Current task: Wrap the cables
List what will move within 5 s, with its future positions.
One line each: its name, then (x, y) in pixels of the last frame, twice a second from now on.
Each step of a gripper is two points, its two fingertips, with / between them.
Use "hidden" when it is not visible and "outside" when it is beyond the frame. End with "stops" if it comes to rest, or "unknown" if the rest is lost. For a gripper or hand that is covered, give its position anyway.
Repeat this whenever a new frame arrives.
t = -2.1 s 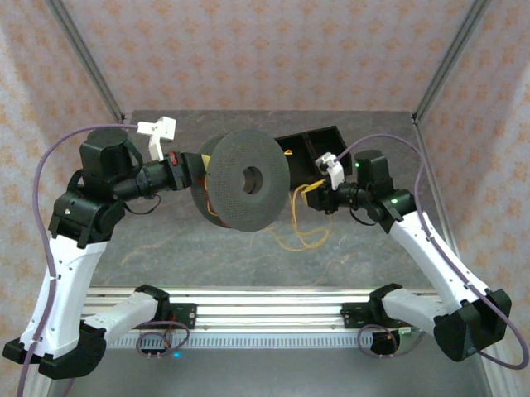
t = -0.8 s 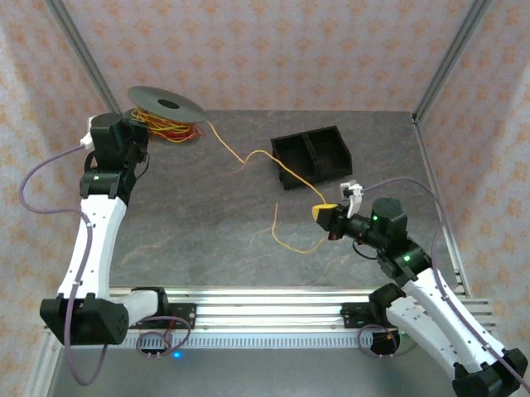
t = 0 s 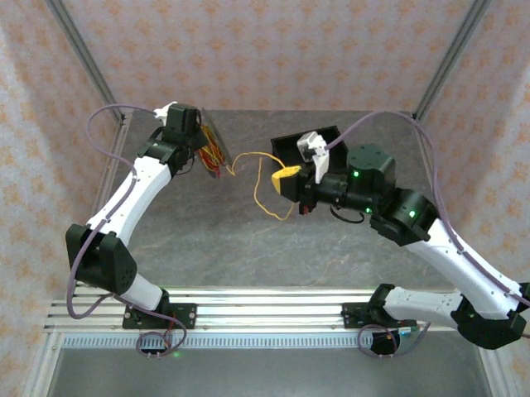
grey cable spool: (209, 144) (227, 160) (236, 176) (241, 186) (243, 194) (244, 192) (236, 154) (221, 136) (212, 143) (210, 148) (207, 149)
yellow cable: (234, 167) (247, 160) (257, 162) (262, 166) (264, 171) (265, 174) (255, 166) (237, 168) (218, 175) stops
robot's left gripper: (189, 134)/(189, 134) (213, 145)/(213, 145) (230, 160)/(230, 160) (230, 171)/(231, 171) (234, 185)/(234, 185) (229, 174)/(230, 174) (207, 138)/(207, 138) (185, 135)/(186, 134) (185, 146)/(186, 146) (185, 147)/(186, 147) (180, 146)/(180, 146)
robot's right gripper: (273, 178)/(274, 178) (290, 148)/(290, 148) (308, 126)/(309, 126) (338, 115)/(338, 115) (347, 141)/(348, 141) (344, 153)/(344, 153) (335, 169)/(335, 170) (286, 194)/(286, 194) (233, 209)/(233, 208) (229, 211)/(232, 209) (249, 209)/(266, 203)

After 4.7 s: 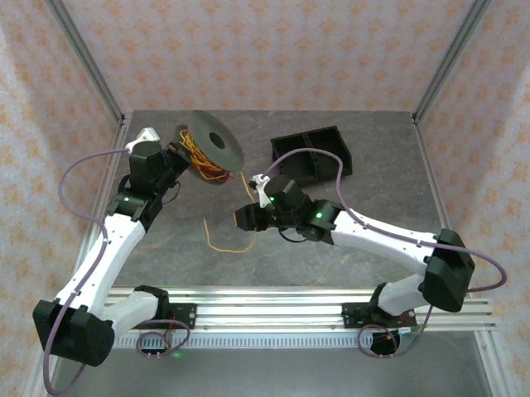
grey cable spool: (208, 148) (206, 150) (205, 149) (205, 150) (204, 152) (202, 151) (201, 149) (209, 153) (235, 170) (251, 184) (254, 191)
yellow cable: (212, 175) (218, 172) (223, 167) (219, 168) (215, 169) (211, 167) (206, 166) (211, 165) (235, 167) (254, 169) (259, 173)
robot's left gripper: (183, 147)/(183, 146) (180, 148)/(180, 148) (180, 148)/(181, 148) (179, 145)/(179, 145) (177, 147)/(177, 147) (177, 147)/(177, 147) (174, 142)/(174, 142) (184, 144)/(185, 144) (220, 157)/(221, 157) (241, 172)/(242, 173) (239, 184)/(240, 185)
robot's right gripper: (236, 216)/(246, 212) (254, 209)/(276, 202) (264, 207)/(285, 198) (261, 225)/(275, 208) (253, 232)/(264, 216) (255, 233)/(257, 229) (222, 259)/(222, 259) (204, 224)/(204, 224) (215, 134)/(215, 134) (282, 69)/(282, 69) (325, 91)/(326, 91)

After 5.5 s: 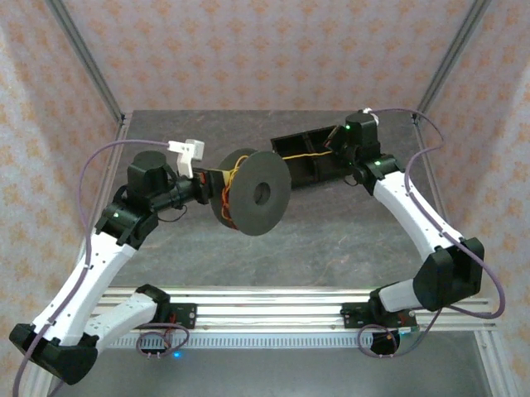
grey cable spool: (251, 192) (251, 167) (243, 156) (231, 157) (221, 157) (212, 155) (215, 166) (215, 170) (218, 173) (222, 177) (228, 185)
yellow cable: (253, 179) (254, 167) (249, 166) (232, 169) (220, 168) (210, 164) (212, 171) (214, 174) (215, 176) (218, 181) (223, 189)
robot's left gripper: (227, 173)/(228, 174) (219, 155)/(219, 155) (208, 156)/(208, 156) (196, 161)/(196, 161) (195, 153)/(195, 153) (189, 152)/(190, 152) (192, 160)/(192, 160) (196, 163)/(196, 163) (194, 164)/(195, 163) (199, 164)/(199, 164) (205, 169)/(206, 169)
robot's right gripper: (337, 134)/(337, 134) (333, 137)/(333, 137) (313, 154)/(313, 154) (268, 174)/(268, 174) (243, 179)/(244, 179) (233, 188)/(234, 188) (225, 199)/(226, 198) (228, 194)/(239, 191) (244, 206)/(267, 199) (286, 202)/(302, 196) (288, 210)/(299, 199)

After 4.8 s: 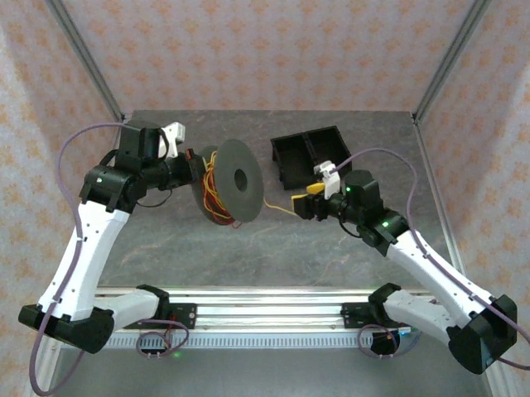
grey cable spool: (228, 182) (229, 189) (229, 189) (226, 179) (227, 180) (229, 180) (229, 181) (228, 186) (226, 191) (226, 195) (228, 200)
yellow cable: (223, 187) (224, 192) (224, 192) (222, 187) (224, 181) (228, 180) (229, 181) (226, 185) (223, 190) (224, 194) (226, 199)
robot's left gripper: (204, 166)/(205, 165) (206, 170)/(207, 170) (206, 171)/(207, 171) (200, 167)/(200, 167) (208, 168)/(208, 168) (216, 166)/(217, 166) (217, 166)/(218, 166) (211, 173)/(211, 173) (216, 173)/(216, 174) (231, 177)/(231, 177) (239, 187)/(252, 193)
robot's right gripper: (293, 198)/(307, 190) (283, 221)/(289, 214) (285, 222)/(287, 221) (269, 234)/(269, 234) (236, 215)/(236, 215) (239, 180)/(239, 180) (234, 180)/(239, 179) (245, 182)/(269, 178) (286, 193)/(316, 194) (294, 195)/(325, 197) (287, 205)/(315, 207)

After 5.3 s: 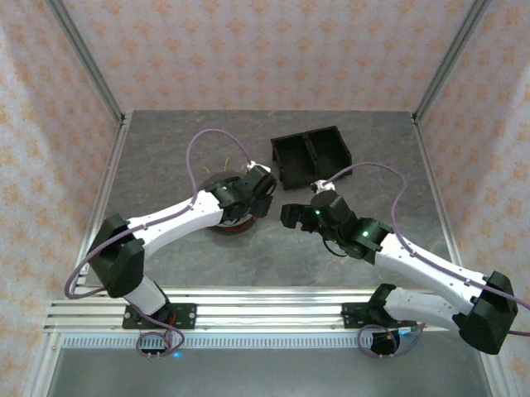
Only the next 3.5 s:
robot's left gripper: (243, 192)/(263, 200) (225, 192)/(256, 199) (188, 216)/(219, 217) (154, 204)/(185, 194) (142, 214)/(172, 206) (152, 194)/(181, 189) (149, 181)/(178, 175) (151, 183)/(180, 177)
robot's right gripper: (286, 209)/(314, 211) (291, 211)/(317, 209) (300, 222)/(325, 215) (334, 193)/(362, 200) (375, 194)/(403, 208) (366, 190)/(393, 200) (361, 176)/(389, 184) (360, 178)/(388, 186)

